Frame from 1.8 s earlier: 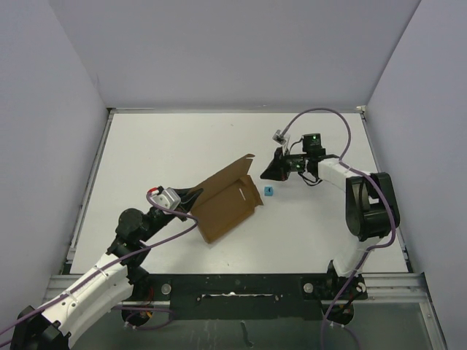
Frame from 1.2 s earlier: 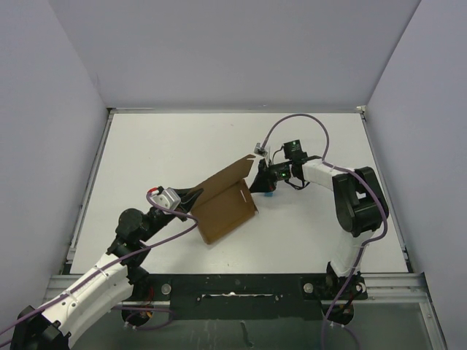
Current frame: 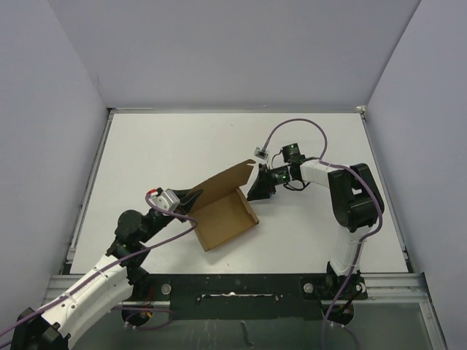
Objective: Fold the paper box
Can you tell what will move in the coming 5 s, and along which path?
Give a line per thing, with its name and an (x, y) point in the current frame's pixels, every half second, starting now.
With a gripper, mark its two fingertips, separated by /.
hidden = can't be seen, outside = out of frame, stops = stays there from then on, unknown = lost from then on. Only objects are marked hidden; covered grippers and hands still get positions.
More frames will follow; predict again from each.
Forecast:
robot's left gripper: (201, 188)/(202, 189) (201, 188)/(202, 189) (201, 188)/(202, 189) (202, 188)/(202, 189) (203, 190)/(204, 191) (203, 190)/(204, 191) (203, 190)/(204, 191) (202, 189)/(203, 190) (200, 190)/(201, 191) (193, 189)/(194, 190) (191, 195)/(194, 196)
robot's right gripper: (247, 199)/(247, 195) (247, 198)/(248, 195) (248, 197)/(248, 195) (257, 190)/(258, 187) (253, 189)/(254, 187) (248, 196)/(249, 192) (244, 200)/(245, 195) (243, 202)/(244, 199) (237, 200)/(240, 196) (239, 194)/(240, 193) (244, 192)/(245, 191)

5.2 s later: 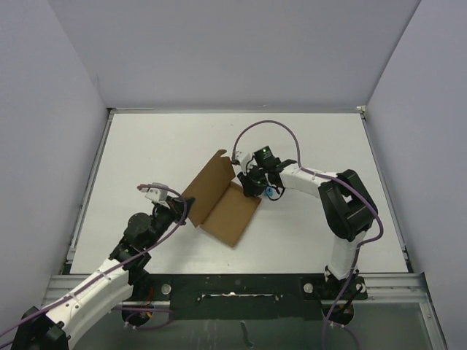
brown cardboard box: (223, 199) (223, 201) (225, 203) (225, 203) (225, 203) (225, 203) (226, 203) (237, 208) (245, 211) stops
robot's left gripper: (193, 197)/(194, 197) (193, 199)/(194, 199) (194, 200)/(195, 200) (195, 200)/(196, 200) (195, 198)/(196, 199) (195, 198)/(195, 199) (196, 198)/(197, 198) (209, 195)/(209, 195) (219, 192)/(220, 193) stops
robot's right gripper: (245, 194)/(247, 192) (245, 196)/(246, 194) (243, 198)/(246, 193) (245, 195)/(246, 194) (249, 194)/(253, 186) (251, 200)/(253, 196) (251, 203)/(254, 196) (276, 185)/(286, 163) (276, 187)/(282, 169) (276, 186)/(279, 176) (277, 184)/(279, 175)

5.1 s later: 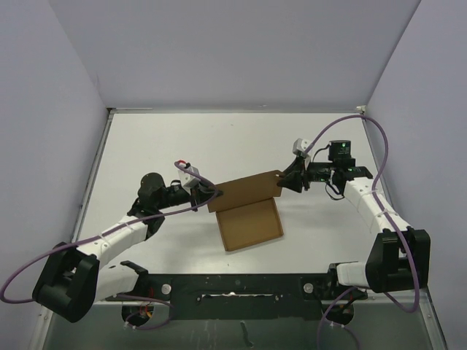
brown cardboard box: (247, 210) (247, 209) (247, 208) (247, 208) (247, 207) (248, 206) (249, 202) (254, 191) (253, 191) (241, 189) (227, 186)
robot's left gripper: (223, 190)/(223, 192) (213, 179)/(222, 192) (187, 183)/(203, 190) (193, 197)/(205, 199) (205, 195)/(213, 197) (211, 188)/(213, 189) (217, 186)/(218, 186) (221, 175)/(222, 175) (219, 176)/(220, 176) (201, 176)/(202, 176) (189, 172)/(190, 172)
robot's right gripper: (277, 183)/(278, 177) (278, 180)/(278, 179) (278, 181)/(278, 180) (278, 181)/(278, 180) (278, 181)/(278, 180) (278, 181)/(278, 180) (279, 175)/(279, 174) (279, 165)/(280, 165) (274, 168)/(275, 167) (256, 171)/(257, 171) (244, 165)/(245, 164)

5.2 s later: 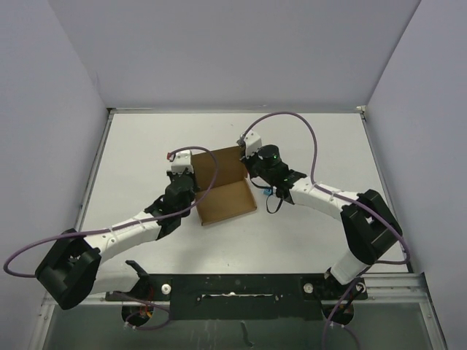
brown cardboard box: (223, 185) (227, 180) (229, 180) (231, 183) (232, 186) (233, 188) (234, 190) (234, 193) (235, 196) stops
robot's left gripper: (189, 169)/(190, 169) (195, 165)/(196, 165) (197, 167)/(198, 167) (200, 171)/(201, 171) (201, 174)/(202, 174) (202, 177)/(203, 177) (203, 179)/(204, 179) (204, 184)/(205, 184) (205, 189)/(206, 189) stops
robot's right gripper: (244, 160)/(245, 159) (248, 153)/(249, 152) (250, 157)/(251, 156) (253, 160)/(255, 160) (254, 166)/(256, 165) (254, 169)/(257, 168) (256, 172)/(258, 171) (258, 177)/(260, 176) (258, 182)/(260, 181) (257, 192)/(264, 186) (264, 204)/(275, 186)

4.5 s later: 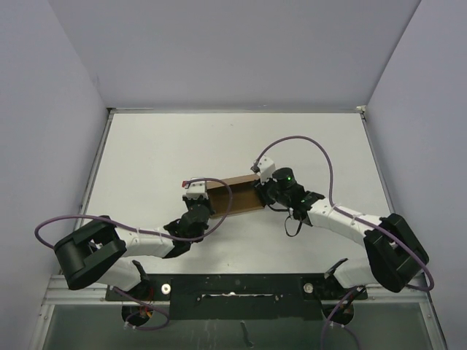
robot's left gripper: (205, 191)/(207, 191) (206, 191)/(207, 191) (206, 192)/(207, 192) (205, 192)/(207, 192) (206, 192)/(207, 192) (206, 193)/(207, 193) (199, 196)/(212, 198) (200, 194)/(210, 197) (210, 193)/(214, 193) (216, 202)/(219, 202) (216, 204)/(219, 203)
robot's right gripper: (257, 192)/(265, 185) (265, 205)/(276, 187) (275, 204)/(278, 182) (251, 197)/(251, 182) (249, 192)/(249, 182) (250, 191)/(250, 190) (252, 193)/(252, 192) (253, 201)/(252, 200) (253, 210)/(253, 208) (259, 219)/(257, 206) (260, 203)/(260, 201)

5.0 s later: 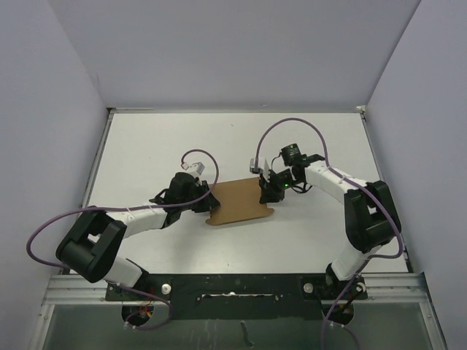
brown cardboard box: (238, 201) (238, 201) (238, 201) (238, 201) (237, 200) (237, 199) (238, 198) (239, 197) (233, 195) (225, 194) (225, 195)
robot's left gripper: (216, 204)/(219, 203) (216, 204)/(219, 203) (198, 202)/(213, 201) (196, 210)/(210, 205) (198, 213)/(212, 206) (200, 212)/(213, 203) (207, 206)/(217, 198) (215, 200)/(218, 197) (210, 194)/(213, 191) (203, 200)/(206, 193) (208, 203)/(210, 195)
robot's right gripper: (260, 202)/(260, 201) (261, 202)/(262, 199) (266, 196)/(269, 191) (264, 200)/(268, 199) (262, 199)/(265, 199) (265, 198)/(266, 199) (266, 198)/(267, 199) (266, 198)/(267, 198) (270, 188)/(273, 187) (251, 207)/(250, 178) (241, 214)/(238, 185)

